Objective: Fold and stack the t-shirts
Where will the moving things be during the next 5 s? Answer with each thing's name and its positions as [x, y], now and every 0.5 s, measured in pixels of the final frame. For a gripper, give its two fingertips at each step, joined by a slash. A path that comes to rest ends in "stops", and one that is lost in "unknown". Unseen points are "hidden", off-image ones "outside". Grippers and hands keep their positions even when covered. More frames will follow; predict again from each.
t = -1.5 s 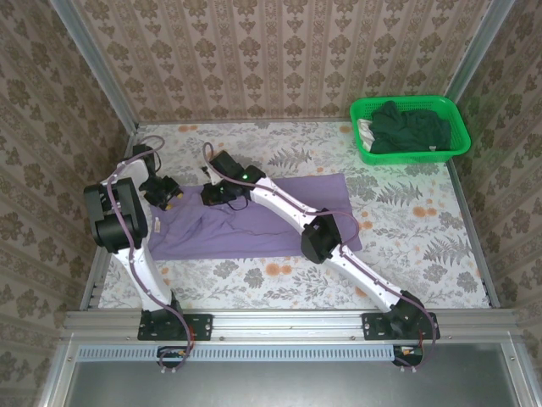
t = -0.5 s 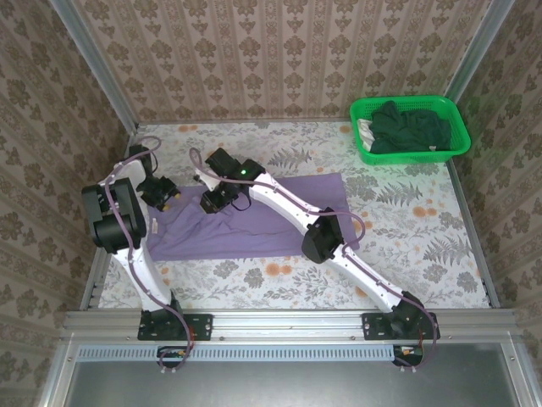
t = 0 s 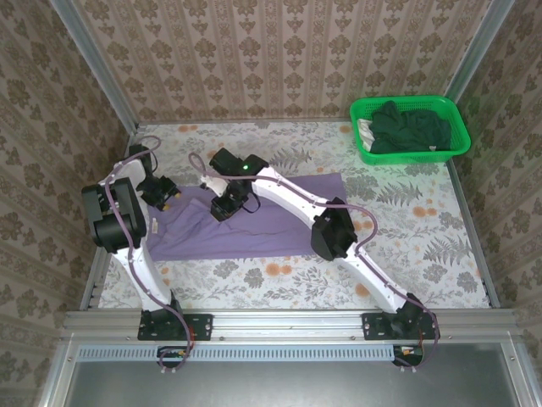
robot's left gripper: [169, 206]/[176, 199] [169, 206]/[177, 198] [169, 206]/[177, 198] [169, 206]/[177, 197] [169, 206]/[177, 197] [169, 206]/[177, 197] [169, 206]/[177, 197] [169, 206]/[177, 197] [169, 206]/[177, 197] [169, 206]/[177, 196] [165, 198]/[179, 184]
robot's right gripper: [217, 219]/[220, 216] [199, 188]/[213, 182] [194, 191]/[207, 187] [189, 200]/[201, 196] [191, 203]/[199, 200] [195, 202]/[196, 201] [200, 210]/[200, 209] [210, 225]/[210, 225] [218, 226]/[219, 225] [233, 232]/[240, 227] [302, 193]/[314, 193]

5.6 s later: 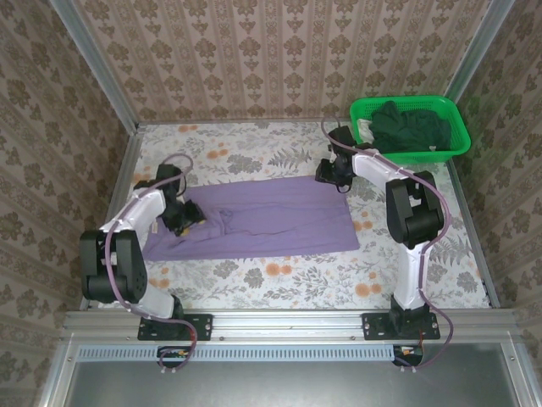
purple t-shirt: [251, 218] [251, 218] [251, 218] [251, 218] [250, 220] [248, 219] [246, 211] [267, 208] stops
robot's left gripper: [189, 230]/[200, 222] [189, 253]/[200, 245] [180, 226]/[189, 219] [184, 250]/[193, 243] [166, 206]/[175, 198] [170, 204]/[178, 197] [180, 168]/[192, 161] [241, 141]/[255, 132] [224, 133]/[244, 122] [198, 191]/[216, 182] [221, 168]/[238, 163]
robot's right gripper: [320, 179]/[329, 181] [321, 176]/[330, 179] [320, 179]/[330, 182] [321, 180]/[330, 182] [322, 178]/[331, 181] [328, 183]/[338, 186] [344, 193]/[353, 198] [337, 205]/[347, 209] [309, 247]/[318, 247] [293, 262]/[301, 263] [265, 281]/[273, 283]

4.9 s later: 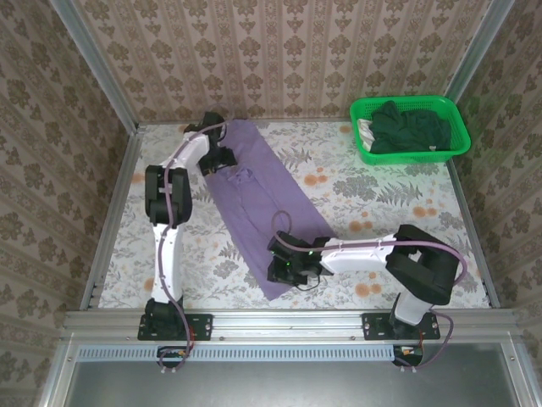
purple t-shirt: [267, 210] [283, 212] [277, 207] [277, 207] [277, 207] [277, 207] [277, 208] [276, 209] [276, 213] [276, 190] [274, 180]
robot's left gripper: [213, 173]/[230, 167] [250, 160]/[268, 156] [238, 152]/[262, 145] [233, 189]/[252, 182] [226, 275]/[242, 269] [233, 283]/[246, 277] [236, 284]/[245, 281] [242, 284]/[242, 284] [229, 287]/[229, 287] [232, 239]/[232, 239] [232, 189]/[232, 189]
robot's right gripper: [272, 278]/[281, 280] [249, 279]/[260, 282] [277, 242]/[293, 247] [326, 244]/[341, 249] [325, 261]/[337, 266] [322, 268]/[333, 272] [322, 269]/[331, 273] [328, 273]/[328, 273] [323, 288]/[324, 288] [321, 235]/[321, 236] [315, 195]/[316, 196]

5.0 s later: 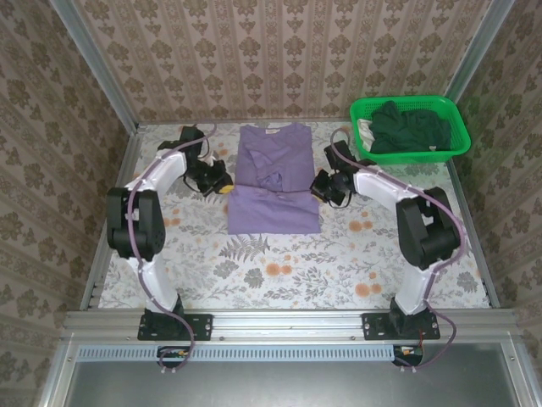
purple t-shirt: [274, 180] [274, 177] [274, 177] [274, 178] [269, 205] [265, 214] stops
robot's left gripper: [232, 189]/[232, 189] [231, 183]/[234, 180] [220, 174]/[230, 166] [253, 219]/[260, 216] [248, 247]/[256, 245] [242, 235]/[253, 231] [260, 206]/[269, 203] [255, 209]/[266, 205] [218, 185]/[242, 175] [203, 270]/[220, 259] [213, 278]/[224, 267]
robot's right gripper: [315, 195]/[315, 196] [314, 184]/[314, 184] [319, 182]/[328, 190] [302, 223]/[305, 224] [305, 251]/[308, 252] [309, 236]/[314, 238] [297, 223]/[301, 225] [296, 220]/[301, 223] [302, 211]/[313, 219] [315, 259]/[327, 265] [307, 268]/[319, 273]

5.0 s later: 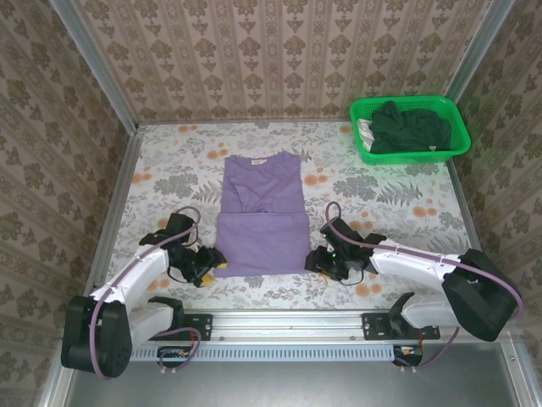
purple t-shirt: [263, 216] [263, 216] [265, 219] [266, 221] [268, 221] [271, 215] [272, 206] [269, 197] [270, 196] [269, 199] [266, 214]
robot's left gripper: [213, 278]/[224, 266] [216, 276]/[224, 268] [219, 271]/[219, 271] [215, 274]/[215, 274] [225, 274]/[225, 274] [226, 262]/[226, 262] [235, 194]/[235, 194] [232, 163]/[238, 156] [222, 154]/[232, 142] [255, 205]/[260, 202] [248, 243]/[254, 240]
robot's right gripper: [307, 268]/[319, 273] [306, 269]/[316, 272] [312, 268]/[312, 268] [317, 272]/[318, 272] [323, 276]/[324, 276] [323, 268]/[324, 268] [319, 203]/[320, 203] [307, 161]/[313, 166] [305, 168]/[316, 175] [293, 213]/[296, 215] [292, 249]/[296, 250]

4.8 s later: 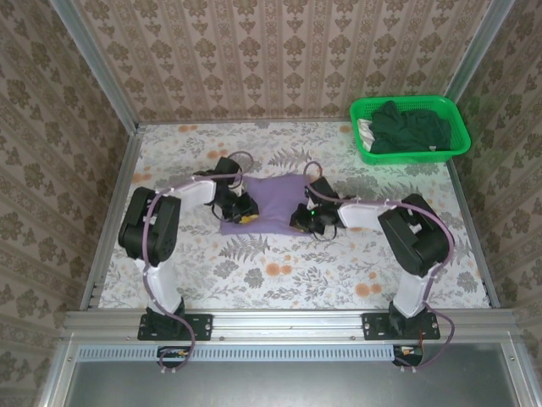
purple t-shirt: [267, 205] [264, 229] [263, 241] [263, 239] [261, 239] [255, 240] [248, 240] [247, 241] [247, 242] [247, 242] [252, 241]
robot's left gripper: [251, 220]/[256, 217] [232, 249]/[245, 244] [242, 226]/[251, 223] [227, 217]/[235, 213] [241, 202]/[251, 197] [262, 264]/[269, 261] [244, 262]/[259, 260] [229, 252]/[235, 250] [219, 271]/[222, 268] [214, 271]/[223, 264] [191, 233]/[212, 216]
robot's right gripper: [292, 226]/[295, 227] [295, 256]/[302, 258] [295, 216]/[297, 217] [294, 208]/[297, 210] [292, 216]/[298, 220] [291, 256]/[293, 258] [296, 258]/[300, 259] [270, 245]/[274, 247] [240, 261]/[244, 261] [254, 263]/[261, 264] [279, 250]/[290, 253]

